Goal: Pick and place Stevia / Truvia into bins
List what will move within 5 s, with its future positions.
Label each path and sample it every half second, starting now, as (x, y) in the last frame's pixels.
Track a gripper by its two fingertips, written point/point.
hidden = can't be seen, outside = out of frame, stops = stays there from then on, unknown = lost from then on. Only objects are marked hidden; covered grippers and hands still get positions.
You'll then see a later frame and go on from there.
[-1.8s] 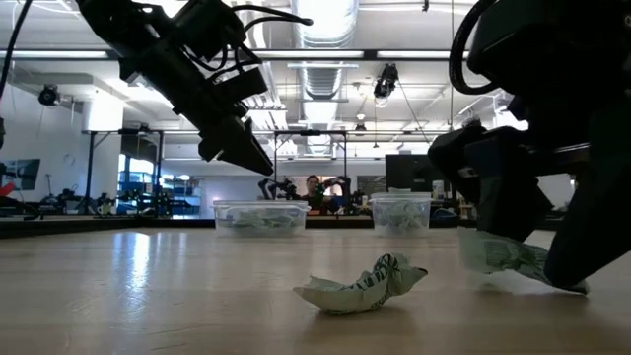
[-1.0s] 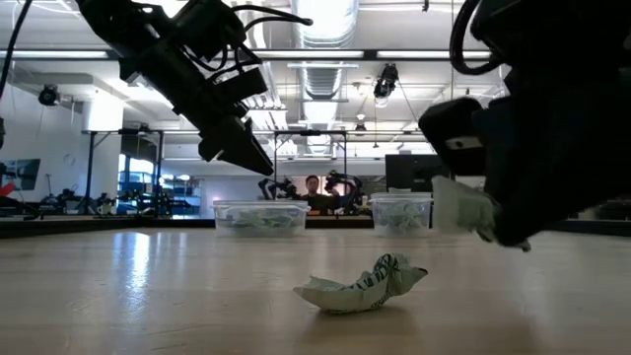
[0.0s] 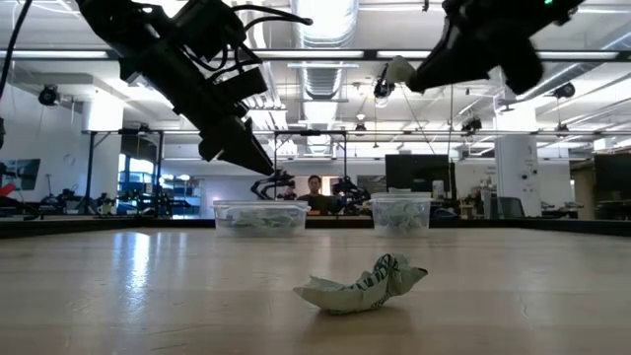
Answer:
pale green sweetener packet: (402, 72) (399, 118) (396, 146) (396, 157) (397, 170) (398, 185) (398, 197) stops
robot's left gripper: (269, 166)/(270, 172) (269, 166)/(270, 172) (270, 165)/(271, 171) (269, 165)/(270, 171) (269, 165)/(270, 171) (270, 165)/(270, 171) (272, 166)/(272, 171) (287, 150)/(281, 151) (300, 96)/(279, 91) (346, 162)/(317, 161) (394, 235)/(355, 235)
robot's right gripper: (411, 87)/(411, 86) (400, 132)/(400, 131) (410, 163)/(410, 162) (401, 166)/(401, 165) (404, 171)/(404, 170) (404, 171)/(404, 168) (395, 159)/(395, 154) (395, 146)/(394, 141) (406, 131)/(404, 127) (410, 134)/(408, 131) (411, 135)/(409, 132)

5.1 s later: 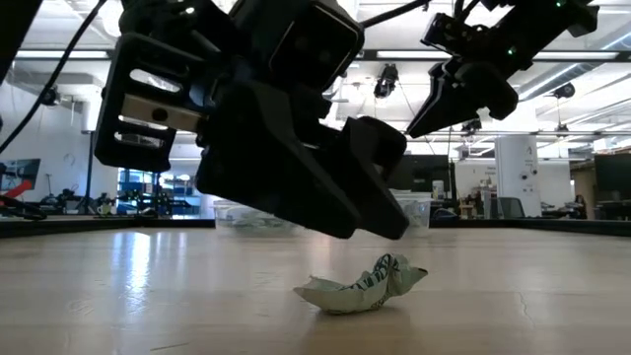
crumpled printed sweetener packet: (363, 286) (363, 286) (366, 287) (364, 272) (363, 257) (362, 242) (337, 208) (299, 196) (266, 142) (247, 111) (252, 129)
robot's left gripper: (395, 235)/(356, 235) (408, 219)/(365, 219) (427, 267)/(386, 273) (415, 284)/(375, 290) (403, 281)/(393, 282) (391, 242)/(387, 243) (354, 205)/(352, 206) (312, 193)/(311, 194) (282, 142)/(281, 143) (252, 104)/(252, 104) (254, 122)/(254, 123)

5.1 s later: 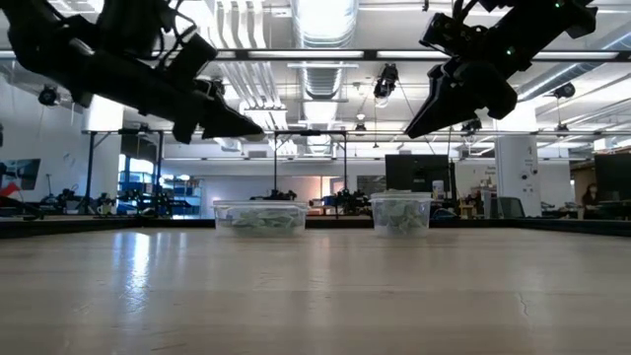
crumpled printed sweetener packet: (253, 135) (257, 157) (258, 177) (259, 198) (259, 214) stops
robot's left gripper: (258, 130)/(258, 130) (261, 153)/(262, 153) (263, 173)/(263, 173) (265, 177)/(266, 177) (261, 176)/(265, 178) (263, 165)/(267, 167) (263, 166)/(266, 169) (263, 166)/(266, 169) stops
robot's right gripper: (410, 135)/(409, 134) (410, 135)/(408, 134) (410, 135)/(408, 133) (410, 136)/(409, 134) (412, 139)/(411, 137) (414, 140)/(412, 139) (454, 147)/(448, 149) (548, 150)/(534, 155) outside outside outside

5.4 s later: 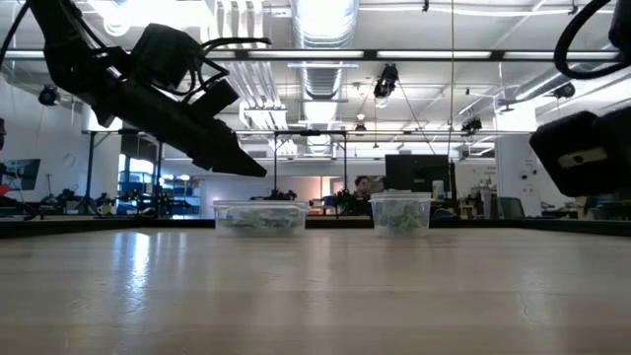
pale green sweetener packet: hidden hidden hidden hidden (494, 148) (456, 149) (418, 127) (401, 117) (403, 136) (409, 147) (406, 149)
robot's right gripper: outside outside outside outside (535, 153)/(532, 152) (421, 148)/(421, 148) (395, 121)/(395, 121) (380, 107)/(380, 107) (382, 132)/(383, 132) (389, 140)/(390, 140) (392, 143)/(392, 143)

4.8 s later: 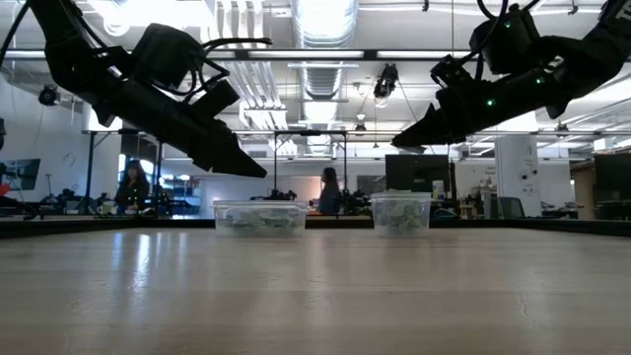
pale green sweetener packet: (410, 148) (395, 153) (394, 168) (396, 184) (398, 196) stops
robot's left gripper: (260, 171)/(263, 174) (260, 171)/(263, 174) (260, 171)/(263, 174) (260, 171)/(263, 174) (260, 171)/(263, 174) (268, 140)/(271, 142) (230, 100)/(230, 100) (196, 80)/(194, 78) (188, 79)/(186, 77) (178, 75)/(174, 73) (167, 69)/(163, 66)
robot's right gripper: (392, 144)/(392, 144) (382, 155)/(382, 155) (376, 170)/(376, 170) (378, 176)/(378, 176) (380, 178)/(382, 178) (390, 117)/(387, 120) (432, 91)/(426, 95) (449, 78)/(443, 82) (461, 60)/(452, 65) (480, 43)/(470, 49) (498, 32)/(487, 39)

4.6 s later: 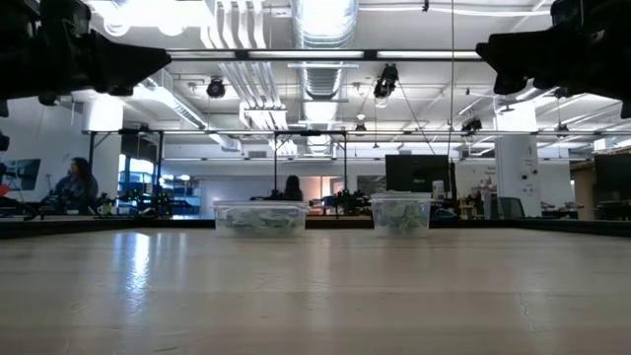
robot's left gripper: (174, 70)/(171, 68) (167, 69)/(163, 66) (167, 67)/(163, 65) (167, 69)/(163, 66) (167, 78)/(163, 76) (167, 79)/(163, 77) (166, 95)/(162, 92) (165, 107)/(160, 104) stops
robot's right gripper: (484, 42)/(474, 48) (501, 30)/(490, 37) (515, 23)/(503, 30) (508, 31)/(497, 40) (506, 58)/(496, 65) (507, 77)/(496, 84) (506, 85)/(496, 92) stops

